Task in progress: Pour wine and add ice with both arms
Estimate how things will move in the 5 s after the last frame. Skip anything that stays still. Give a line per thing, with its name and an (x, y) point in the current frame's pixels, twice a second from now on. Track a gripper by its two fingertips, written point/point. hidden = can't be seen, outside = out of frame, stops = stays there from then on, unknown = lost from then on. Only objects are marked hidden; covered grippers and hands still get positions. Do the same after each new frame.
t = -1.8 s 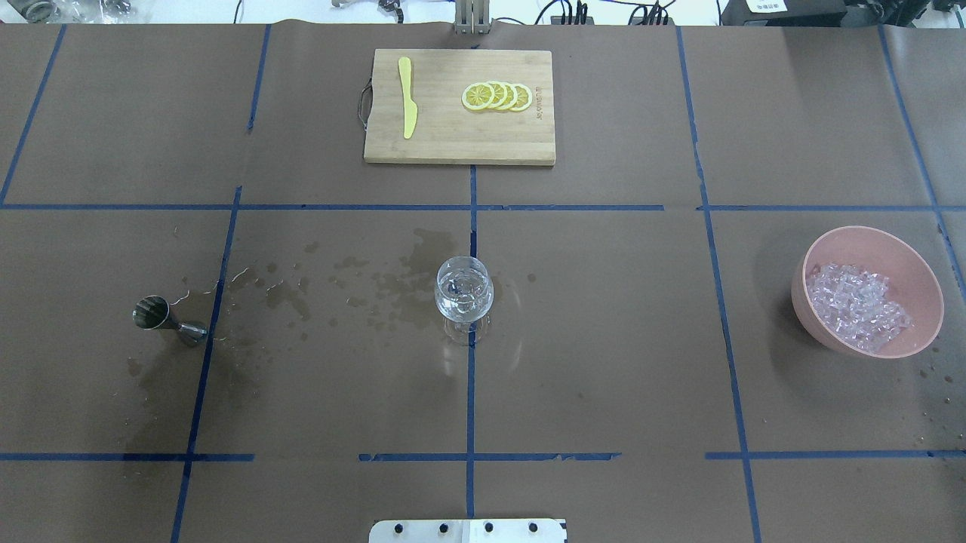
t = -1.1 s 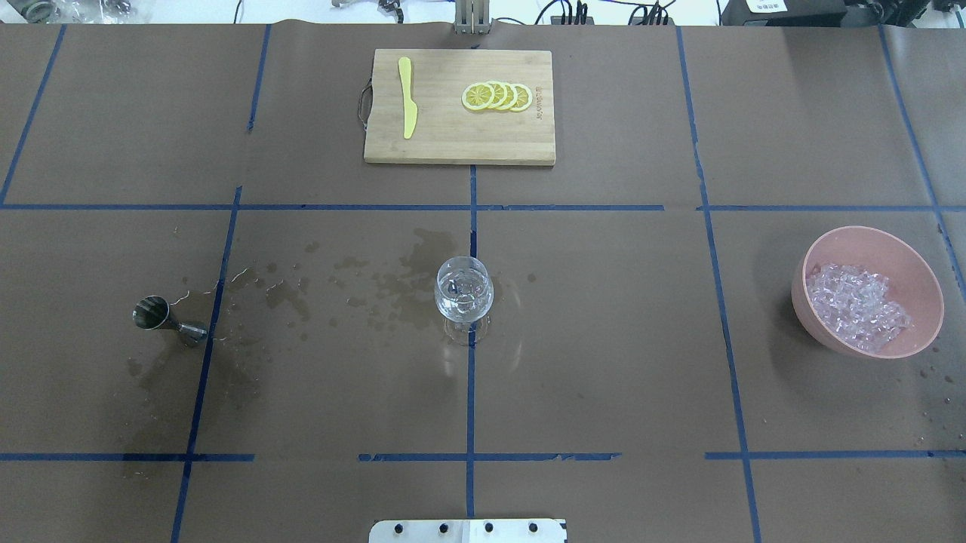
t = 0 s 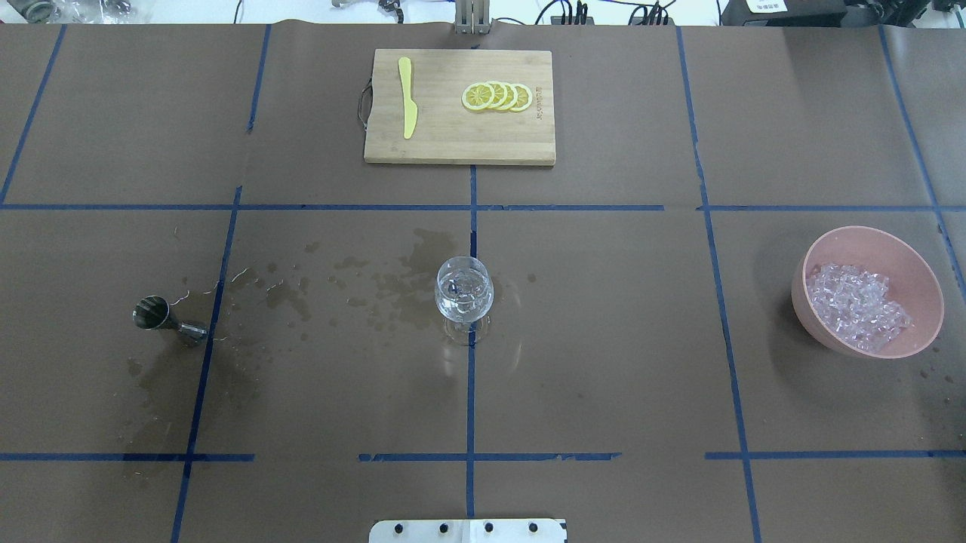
robot's left gripper: outside (19, 212)/(62, 233) (56, 233)/(94, 256) (88, 264)/(137, 287) (107, 300)/(160, 323) (115, 324)/(169, 340) (126, 328)/(180, 341) (147, 333)/(200, 345) (139, 322)/(191, 332) (132, 314)/(188, 324) (147, 311)/(200, 319)

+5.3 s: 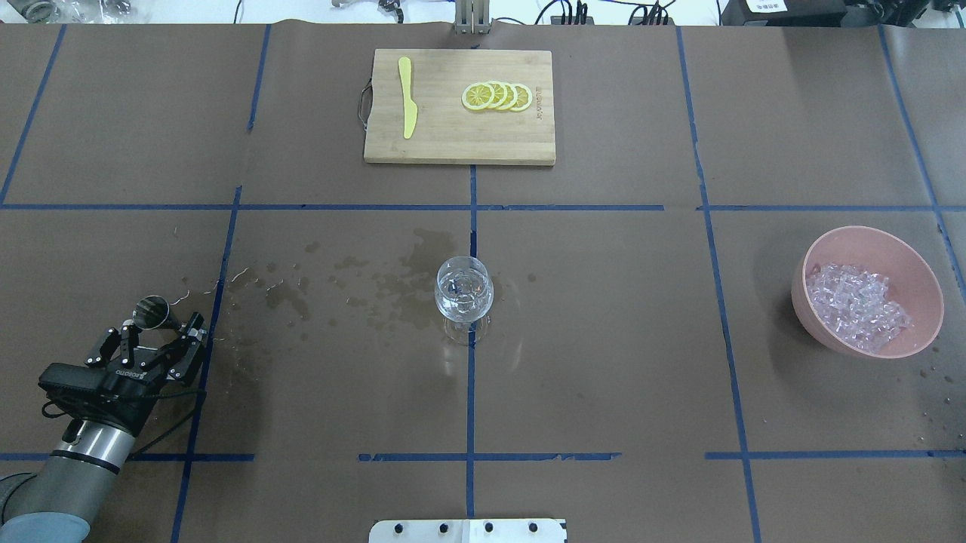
steel jigger: (169, 321) (169, 320) (167, 315) (186, 300) (206, 286) (299, 270) (359, 260) (394, 248) (404, 247) (413, 245) (412, 243)
robot's left gripper: (151, 309)/(199, 316) (160, 307)/(197, 313) (176, 304)/(190, 307) (191, 286)/(204, 289) (231, 272)/(245, 275) (310, 257)/(324, 261) (362, 242)/(377, 248) (390, 228)/(404, 236) (401, 228)/(413, 237) (414, 231)/(423, 241) (418, 225)/(424, 236)

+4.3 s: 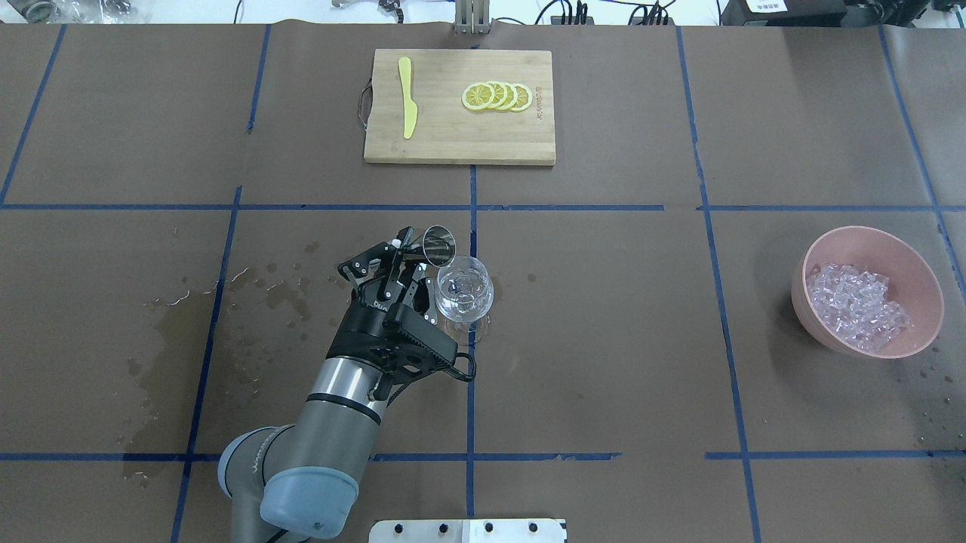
steel jigger: (414, 246) (412, 244) (411, 242) (409, 240) (406, 237) (381, 238) (294, 253) (206, 268) (142, 279) (86, 290) (87, 300)
robot's left gripper: (411, 230)/(422, 240) (418, 229)/(425, 239) (417, 219)/(421, 230) (414, 216)/(416, 227) (410, 208)/(409, 218) (402, 209)/(403, 219) (311, 224)/(323, 233) (211, 245)/(226, 251) (123, 266)/(137, 270) (90, 278)/(103, 281) (97, 283)/(110, 286)
robot's right gripper: outside outside outside outside outside outside outside outside (961, 236)/outside stops

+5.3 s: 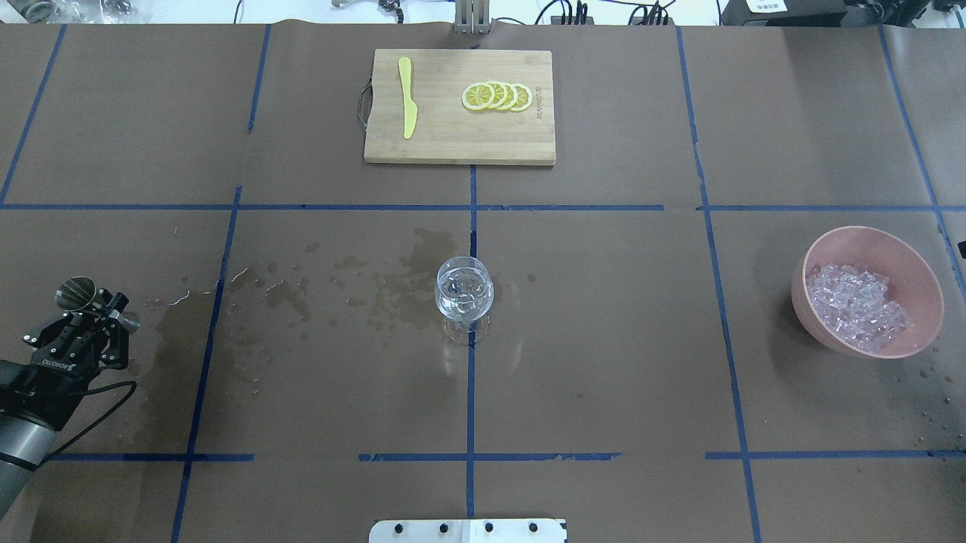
steel jigger: (97, 306) (110, 318) (113, 324) (113, 329) (113, 331) (115, 333) (117, 335) stops
robot's left gripper: (112, 294)/(125, 297) (126, 307)/(138, 311) (127, 313)/(140, 316) (127, 316)/(139, 320) (127, 319)/(140, 322) (129, 320)/(141, 323) (130, 321)/(142, 325) (125, 321)/(147, 327) (120, 323)/(155, 334) (103, 336)/(152, 357) (89, 351)/(137, 380)

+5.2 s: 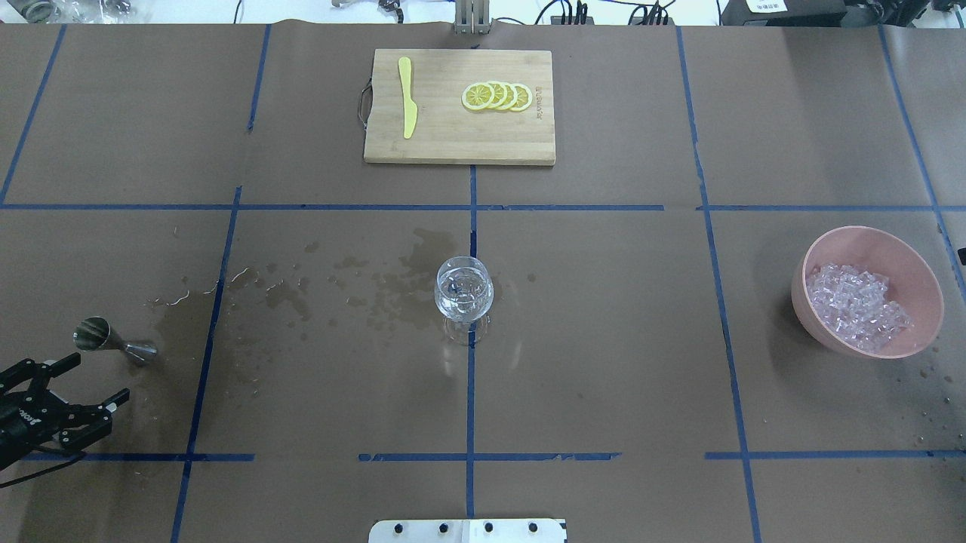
clear ice cube: (863, 297) (863, 297) (863, 297) (863, 297) (863, 297) (863, 297) (863, 297) (860, 293) (819, 244) (715, 224) (577, 253)
robot's left gripper: (81, 361)/(126, 394) (39, 371)/(81, 411) outside/(45, 353) outside/(32, 279) outside/(36, 218) outside/(38, 192) outside/(37, 186) outside/(30, 188) outside/(36, 193) outside/(43, 212) outside
robot's right gripper: (963, 252)/outside (963, 251)/outside (952, 256)/outside (919, 281)/(964, 274) (869, 290)/(918, 284) (849, 290)/(893, 285) (856, 292)/(882, 289) (856, 286)/(868, 284) (821, 232)/(833, 232) (709, 192)/(722, 195) (559, 230)/(574, 235)

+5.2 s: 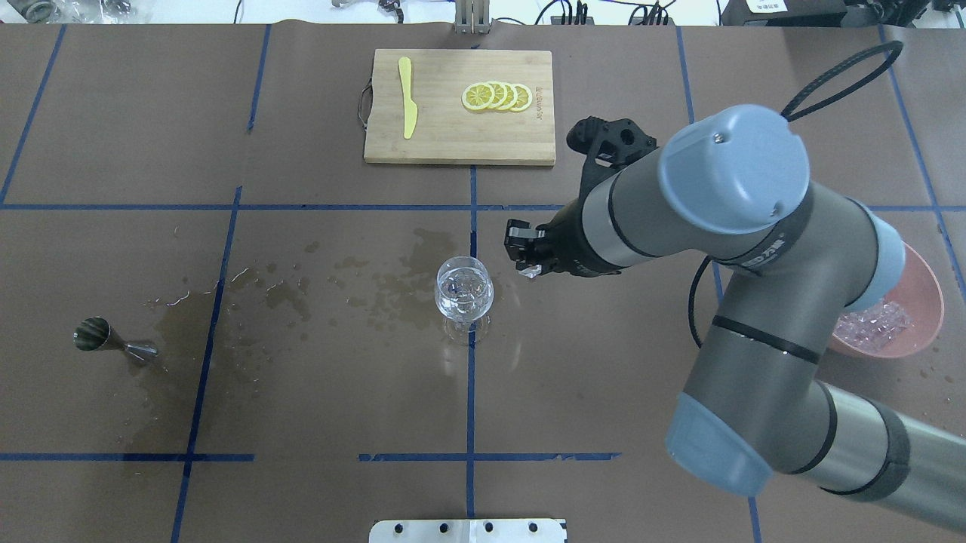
clear ice cube: (528, 270) (472, 279) (459, 282) (461, 292) stops
robot's right gripper: (520, 247)/(536, 251) (472, 259)/(489, 264) (455, 259)/(472, 264) (438, 249)/(492, 264) (523, 217)/(589, 240) (667, 199)/(731, 209) (850, 184)/(915, 176) outside outside outside outside

